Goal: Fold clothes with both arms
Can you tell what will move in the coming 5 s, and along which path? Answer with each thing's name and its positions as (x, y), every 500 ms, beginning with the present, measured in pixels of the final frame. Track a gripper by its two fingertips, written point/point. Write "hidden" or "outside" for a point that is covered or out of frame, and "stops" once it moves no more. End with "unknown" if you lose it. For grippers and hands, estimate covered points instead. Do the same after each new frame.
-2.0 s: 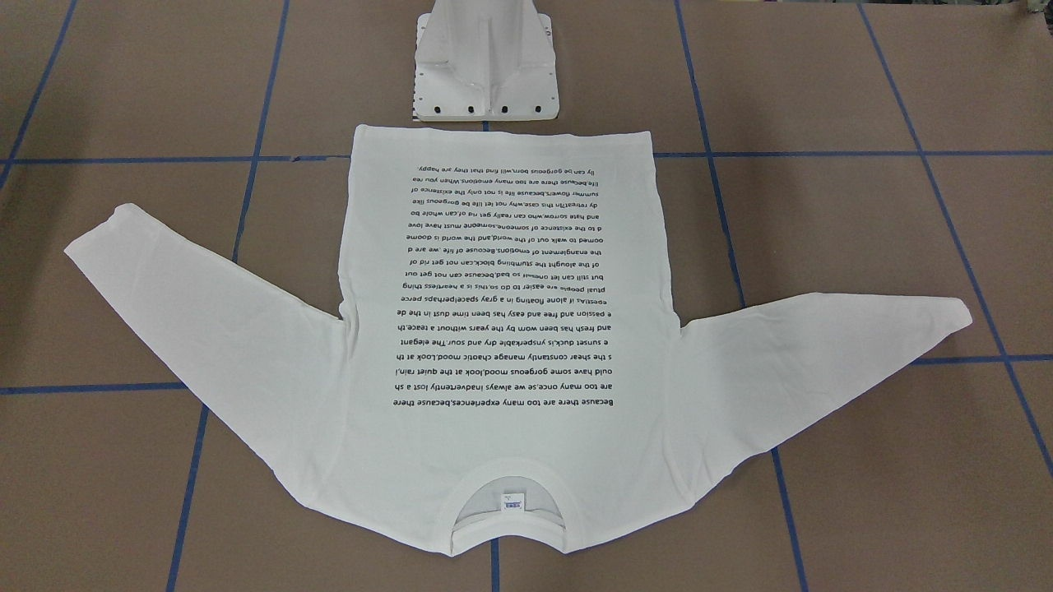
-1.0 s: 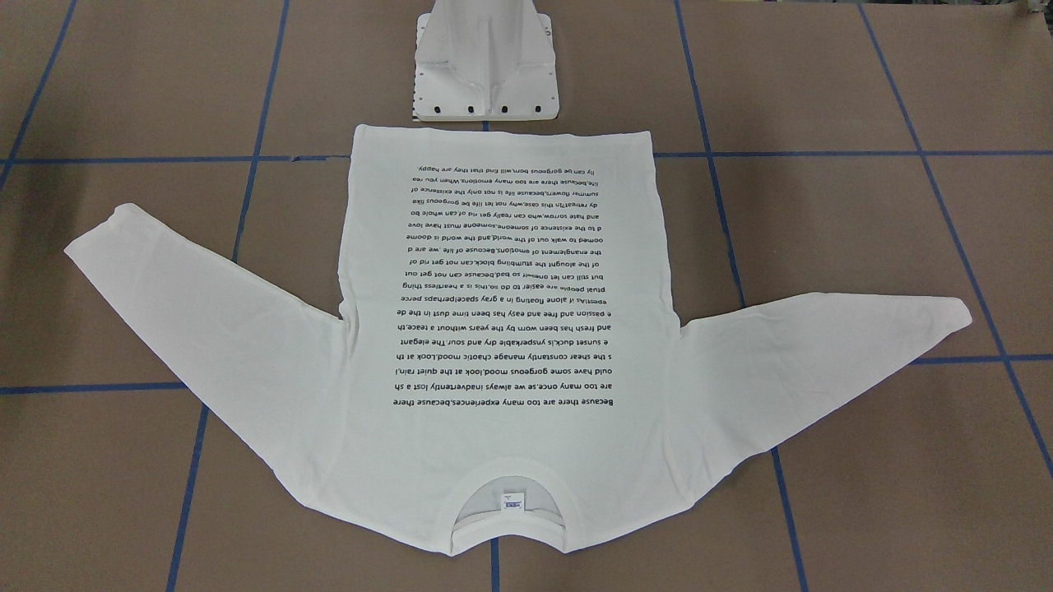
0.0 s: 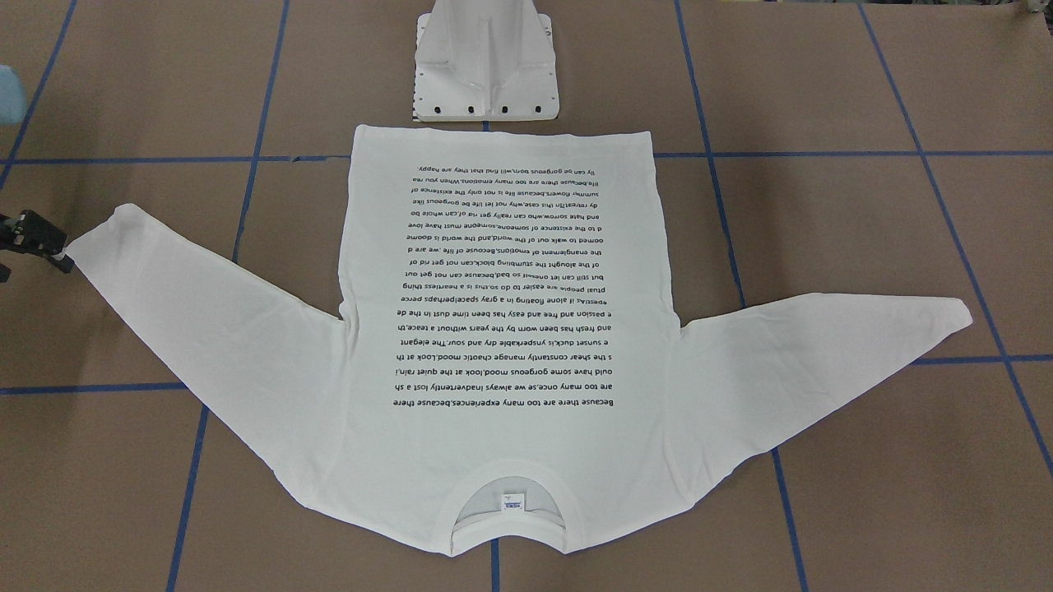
white long-sleeve shirt with text: (502, 349) (502, 349) (502, 349) (502, 349) (502, 349) (502, 349) (507, 351) (518, 355) (528, 359) stops
robot's right gripper: (67, 270)/(8, 278) (95, 249)/(39, 257) (101, 240)/(46, 247) (103, 243)/(53, 249) (98, 245)/(69, 249) (94, 242)/(92, 242) (114, 233)/(113, 233) (223, 254)/(223, 255) (374, 266)/(373, 266) (534, 247)/(533, 248) (592, 287)/(591, 287)

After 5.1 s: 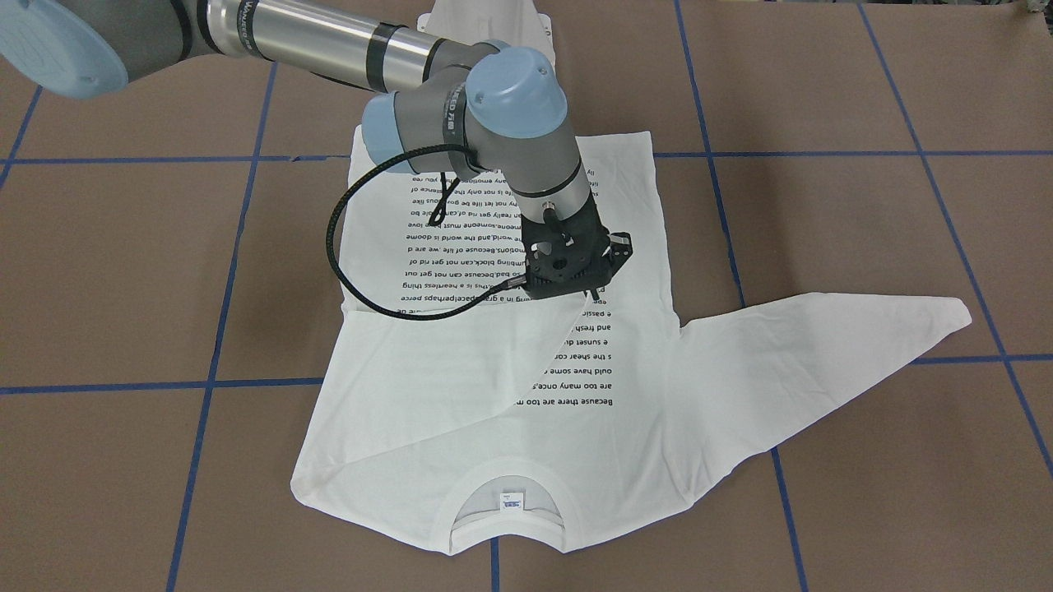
robot's left gripper: outside outside outside outside outside outside/(1005, 282) (993, 292)/(946, 299) (986, 298)/(942, 307) (966, 301)/(922, 310) (963, 301)/(923, 310) (955, 304)/(927, 311)
robot's right gripper: (593, 294)/(592, 294) (603, 337)/(601, 337) (642, 315)/(627, 318) (660, 304)/(603, 317) (596, 316)/(529, 322) (442, 309)/(370, 311) (301, 279)/(223, 287) (283, 270)/(205, 279) stops

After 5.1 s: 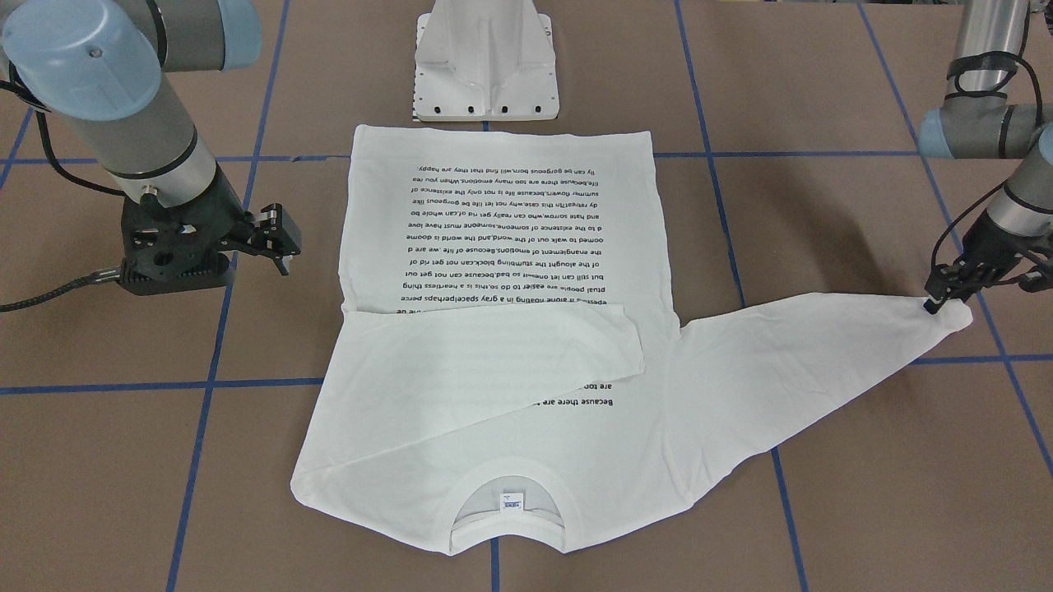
robot's left gripper: (954, 305)/(926, 311) (936, 309)/(928, 310) (927, 308)/(926, 308) (948, 303)/(927, 307) (974, 298)/(930, 309) (982, 303)/(939, 316) (980, 306)/(938, 318) (979, 305)/(937, 318) (969, 304)/(927, 316) (957, 306)/(922, 315) (943, 310)/(923, 315)

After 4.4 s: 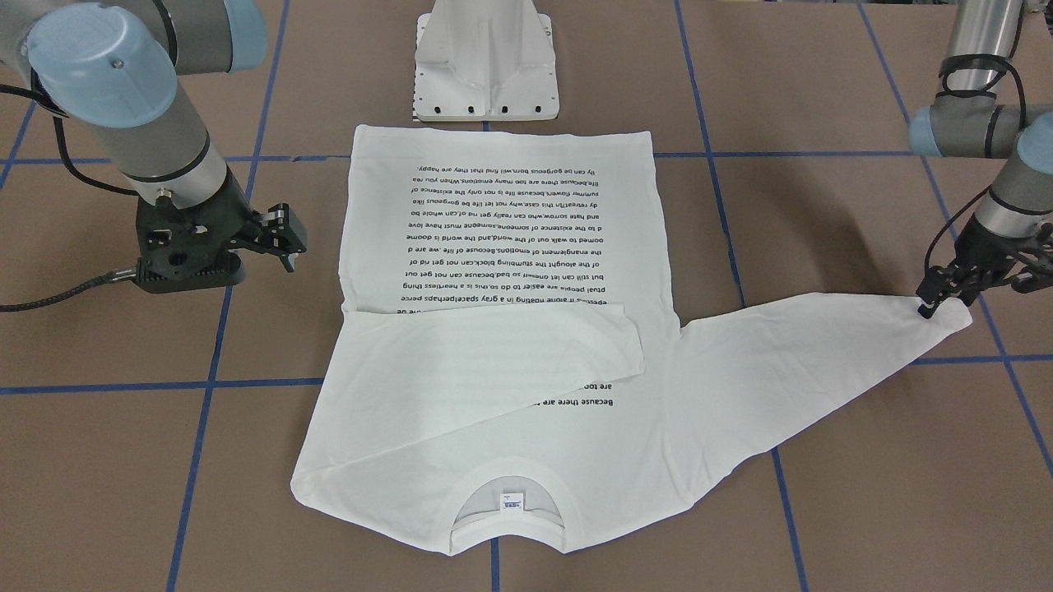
white long-sleeve shirt with text: (536, 359) (536, 359) (536, 359) (536, 359) (536, 359) (535, 359) (533, 359) (523, 355) (509, 350) stops
robot's left gripper: (960, 305)/(922, 315) (944, 310)/(923, 315) (941, 309)/(922, 314) (943, 308)/(924, 312) (941, 309)/(929, 311) (926, 301)/(925, 301) (878, 277)/(877, 277) (685, 281)/(684, 282) (523, 269)/(522, 269) (466, 247)/(464, 247) (412, 254)/(411, 255)
robot's right gripper: (289, 266)/(212, 275) (288, 267)/(211, 275) (286, 267)/(210, 276) (286, 268)/(210, 276) (287, 268)/(211, 276) (286, 268)/(210, 276) (272, 269)/(196, 279) (196, 281)/(119, 292) (126, 282)/(47, 292) (117, 282)/(38, 291) (116, 283)/(37, 292)

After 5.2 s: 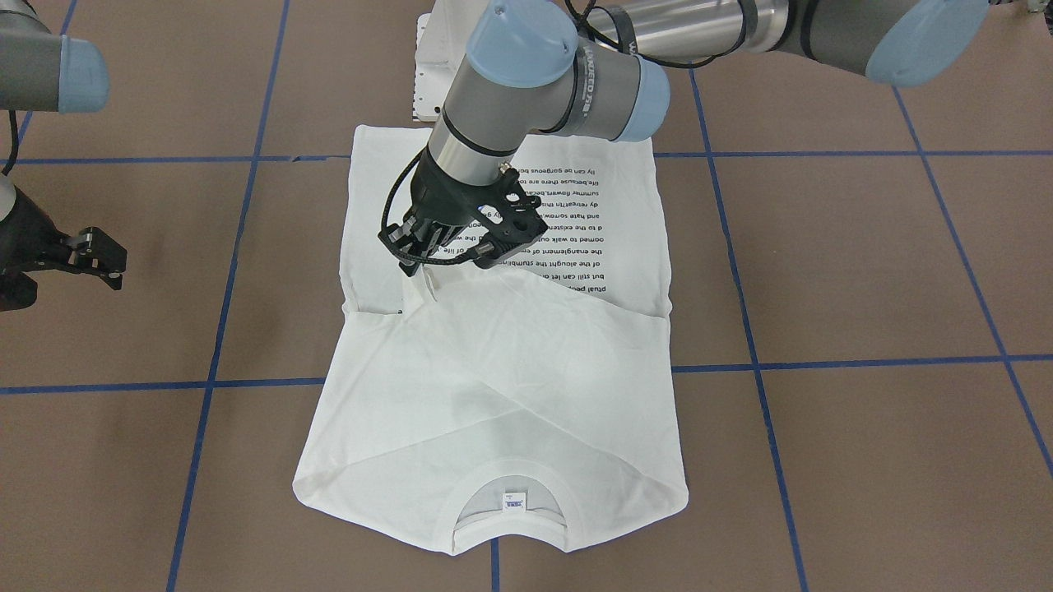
robot's left gripper: (409, 270)/(408, 271) (396, 273)/(395, 274) (390, 261)/(376, 266) (413, 250)/(360, 266) (473, 244)/(419, 254) (590, 209)/(537, 209) (662, 183)/(608, 179) (679, 176)/(626, 172) stops
robot's right gripper: (116, 283)/(37, 292) (118, 286)/(39, 294) (120, 286)/(41, 295) (125, 284)/(45, 294) (179, 261)/(102, 269) (303, 204)/(237, 206) (364, 164)/(309, 163) (374, 136)/(324, 135) (376, 134)/(327, 131) (377, 132)/(336, 130) (378, 132)/(345, 131)

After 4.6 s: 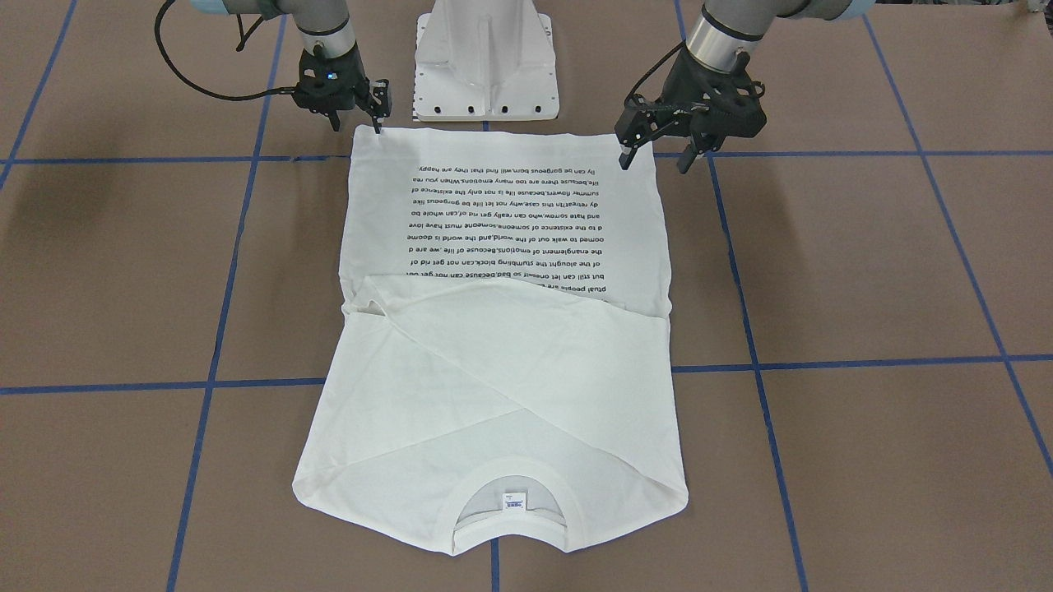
robot's right gripper: (377, 132)/(339, 130) (378, 131)/(347, 130) (376, 133)/(350, 131) (373, 142)/(344, 140) (379, 146)/(348, 144) (381, 143)/(352, 141) (379, 143)/(350, 141) (378, 143)/(351, 141) (371, 140)/(359, 139) (367, 139)/(365, 139) (372, 141)/(370, 141)

